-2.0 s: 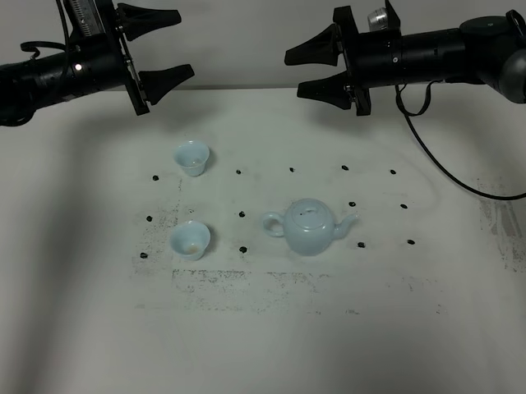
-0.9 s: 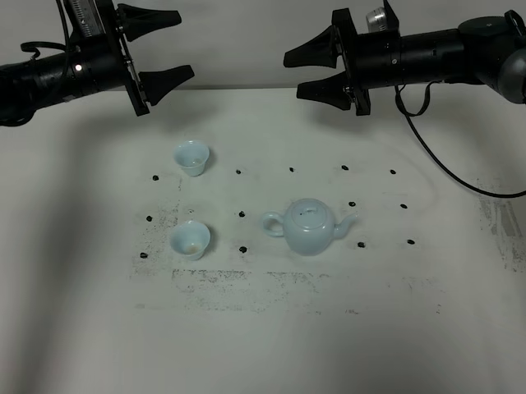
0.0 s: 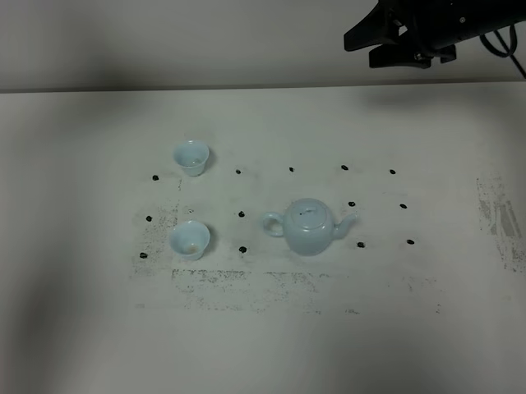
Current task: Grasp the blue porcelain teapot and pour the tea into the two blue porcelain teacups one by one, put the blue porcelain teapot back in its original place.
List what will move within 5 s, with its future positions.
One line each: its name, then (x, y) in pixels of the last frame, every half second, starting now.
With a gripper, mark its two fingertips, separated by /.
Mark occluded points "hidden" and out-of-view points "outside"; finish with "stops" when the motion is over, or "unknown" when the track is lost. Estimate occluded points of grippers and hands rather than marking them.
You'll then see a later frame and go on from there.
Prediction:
right gripper: (345, 42)/(370, 59) (350, 37)/(376, 51) (350, 38)/(376, 51) (350, 38)/(376, 51) (350, 38)/(376, 51) (350, 39)/(377, 51) (333, 56)/(352, 55) (312, 76)/(321, 60) (291, 113)/(296, 89) (266, 177)/(274, 150) (261, 204)/(270, 175)

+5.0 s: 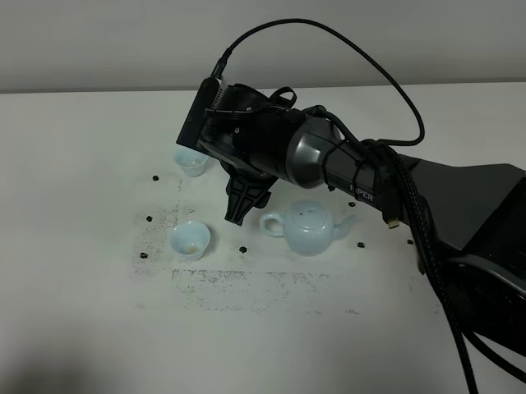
right gripper: (261, 204)/(270, 175) (264, 213)/(271, 185) (265, 224)/(271, 194) (257, 237)/(265, 205) (229, 228)/(238, 196) (234, 229)/(243, 197) (250, 232)/(260, 200) (255, 234)/(265, 203) stops

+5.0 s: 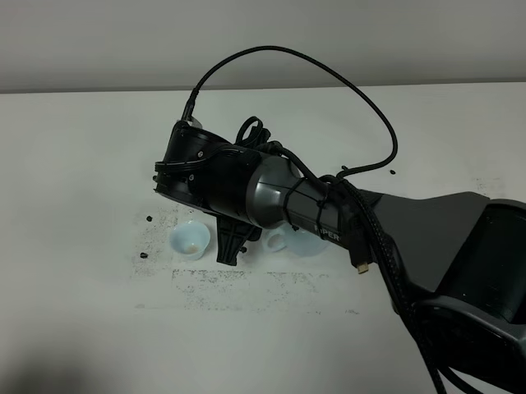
right gripper: (257, 234)/(267, 203) (259, 236)/(269, 204) (259, 237)/(269, 206) (257, 240)/(268, 209) (258, 239)/(269, 208) (262, 240)/(274, 208) (263, 244)/(274, 212) (268, 246)/(279, 215) (272, 249)/(283, 218) (266, 253)/(278, 221) (241, 251)/(256, 219)

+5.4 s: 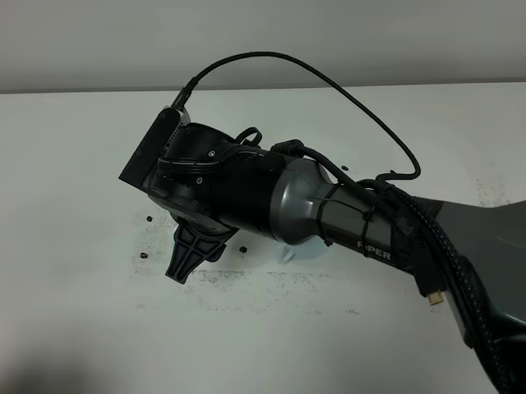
right gripper: (222, 250)/(238, 218) (222, 253)/(235, 220) (224, 244)/(232, 212) (251, 245)/(261, 212) (267, 249)/(277, 217) (272, 247)/(284, 215) (270, 251)/(284, 221) (268, 253)/(284, 223) (268, 251)/(284, 220) (269, 248)/(284, 217) (269, 246)/(285, 215)

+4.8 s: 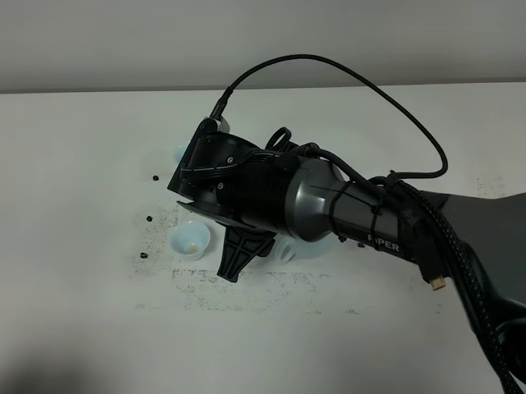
right gripper: (269, 246)/(284, 215) (269, 247)/(285, 216) (272, 250)/(288, 220) (271, 252)/(287, 221) (262, 247)/(279, 217) (270, 247)/(287, 217) (276, 248)/(293, 219) (278, 255)/(295, 226) (276, 261)/(293, 231) stops

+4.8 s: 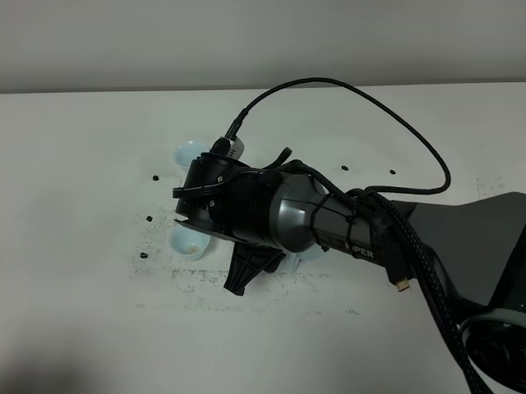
right gripper: (279, 259)/(296, 229) (279, 261)/(297, 232) (286, 264)/(304, 234) (283, 263)/(301, 233) (269, 261)/(287, 230) (281, 259)/(299, 229) (296, 266)/(314, 237) (304, 269)/(322, 240) (304, 265)/(324, 236) (314, 245)/(339, 218) (333, 223)/(366, 202)

